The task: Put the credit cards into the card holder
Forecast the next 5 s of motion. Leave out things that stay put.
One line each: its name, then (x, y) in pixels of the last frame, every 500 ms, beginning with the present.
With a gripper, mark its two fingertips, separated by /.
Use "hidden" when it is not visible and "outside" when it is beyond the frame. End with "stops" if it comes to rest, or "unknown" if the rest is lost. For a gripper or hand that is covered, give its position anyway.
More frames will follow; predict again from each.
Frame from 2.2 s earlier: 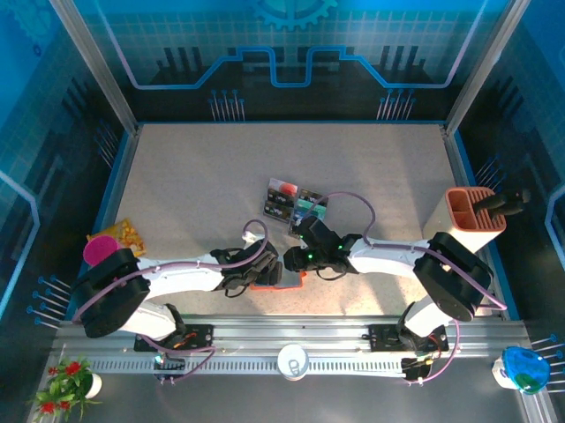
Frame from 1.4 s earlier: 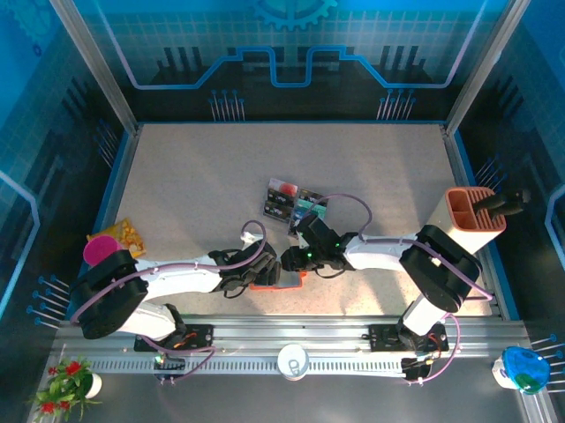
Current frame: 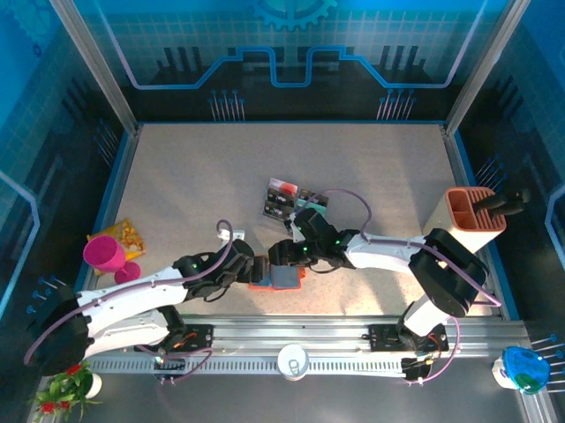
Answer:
robot's left gripper: (230, 261)/(261, 263) (216, 264)/(248, 263) (217, 261)/(247, 260) (221, 260)/(251, 258) (231, 256)/(260, 255) (241, 255)/(270, 254) (235, 266)/(264, 265) stops
robot's right gripper: (269, 259)/(282, 260) (256, 259)/(269, 259) (250, 264)/(264, 266) (254, 263)/(267, 265) (265, 255)/(277, 259) (278, 239)/(291, 244) (287, 217)/(301, 212) (300, 222)/(309, 216) (302, 228)/(308, 222) (303, 229)/(308, 225) (304, 228)/(305, 227)

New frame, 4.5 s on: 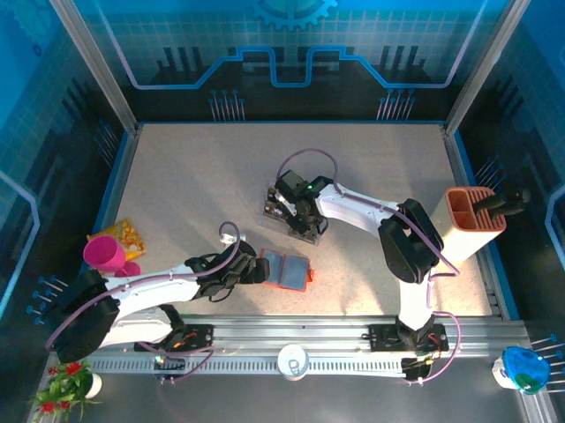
black credit card: (304, 232) (303, 227) (301, 223) (297, 231) (291, 247) (287, 257) stops
robot's right gripper: (303, 229)/(308, 225) (304, 228)/(305, 227) (303, 223)/(303, 223) (301, 226)/(301, 226) (296, 256)/(297, 256) (293, 256)/(293, 256) stops

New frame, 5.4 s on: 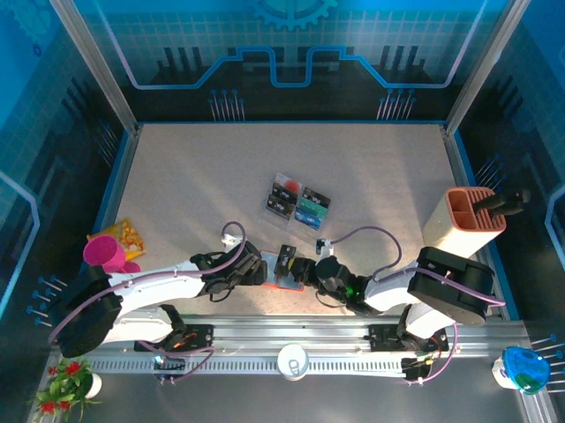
orange card holder: (282, 271) (282, 271) (282, 271) (282, 271) (282, 271) (282, 271) (281, 271) (279, 272) (276, 272) (275, 273) (271, 273)
black credit card: (285, 260) (287, 261) (286, 262) (284, 265) (283, 268) (283, 270) (282, 272) (279, 272) (276, 273) stops
robot's right gripper: (292, 262)/(292, 262) (294, 263)/(294, 263) (293, 265)/(293, 265) (291, 267)/(291, 267) (289, 269)/(289, 270) (291, 273)/(291, 273) (290, 275)/(291, 275) (287, 275)/(288, 275) (283, 275)/(284, 275) stops

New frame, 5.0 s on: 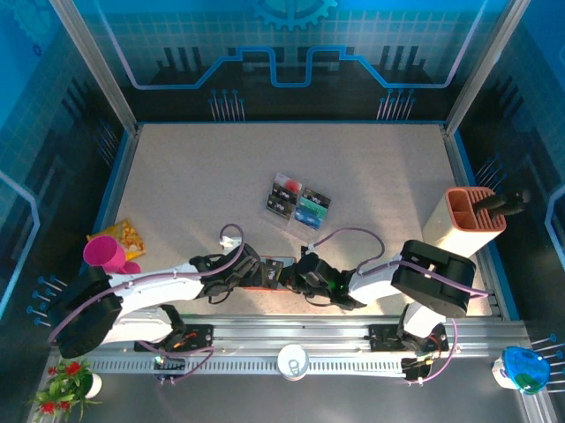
black credit card: (273, 274) (273, 274) (272, 274) (271, 274) (269, 274) (267, 273) (266, 273) (264, 273) (263, 273) stops
robot's left gripper: (227, 270)/(257, 270) (213, 272)/(244, 267) stops
robot's right gripper: (281, 276)/(281, 276) (282, 275)/(282, 276) (282, 275)/(282, 276) (277, 275)/(278, 275) (274, 271)/(282, 272) (274, 264)/(275, 264) (270, 271)/(271, 271) (264, 271)/(264, 271) (270, 269)/(271, 269) (265, 272)/(266, 272) (265, 269)/(265, 269)

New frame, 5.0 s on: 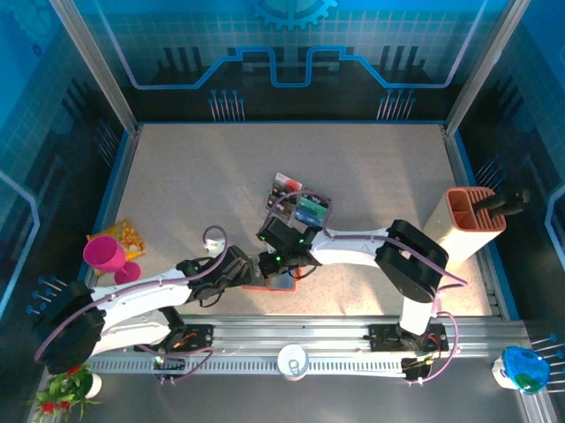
orange card holder: (270, 273) (270, 273) (269, 273) (269, 273) (269, 273) (272, 273) (281, 272) stops
black credit card: (259, 272) (259, 272) (256, 272) (255, 272) (255, 272) (258, 272) (267, 272) (271, 271) (271, 271) hidden hidden
robot's left gripper: (215, 272)/(245, 268) (212, 274)/(242, 269) (211, 274)/(242, 269) (212, 274)/(242, 268) (215, 270)/(245, 264) (220, 264)/(251, 259) (229, 259)/(260, 255) (244, 258)/(274, 256) (252, 263)/(283, 264) (255, 265)/(285, 266) (252, 268)/(282, 270)
robot's right gripper: (265, 271)/(265, 270) (268, 267)/(269, 267) (267, 272)/(268, 272) (266, 272)/(266, 272) (281, 264)/(293, 260) (295, 271)/(308, 267) (314, 265)/(315, 264) (314, 267)/(322, 266) (307, 261)/(308, 261) (301, 265)/(302, 265) (298, 264)/(298, 264)

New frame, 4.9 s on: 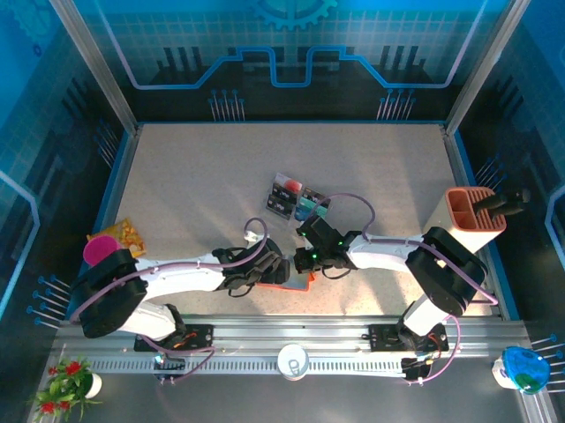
robot's left gripper: (253, 267)/(283, 269) (251, 268)/(278, 270) (251, 268)/(278, 270) (246, 268)/(276, 269) (225, 265)/(256, 263) (222, 266)/(252, 264) (229, 264)/(259, 262) (234, 265)/(264, 264) stops
robot's right gripper: (298, 264)/(298, 264) (295, 260)/(301, 260) (292, 263)/(300, 262) (286, 262)/(296, 262) (264, 257)/(279, 256) (260, 263)/(276, 263) (268, 249)/(283, 250) (297, 210)/(313, 207) (308, 214)/(317, 208) (307, 214)/(314, 208) (306, 215)/(309, 212)

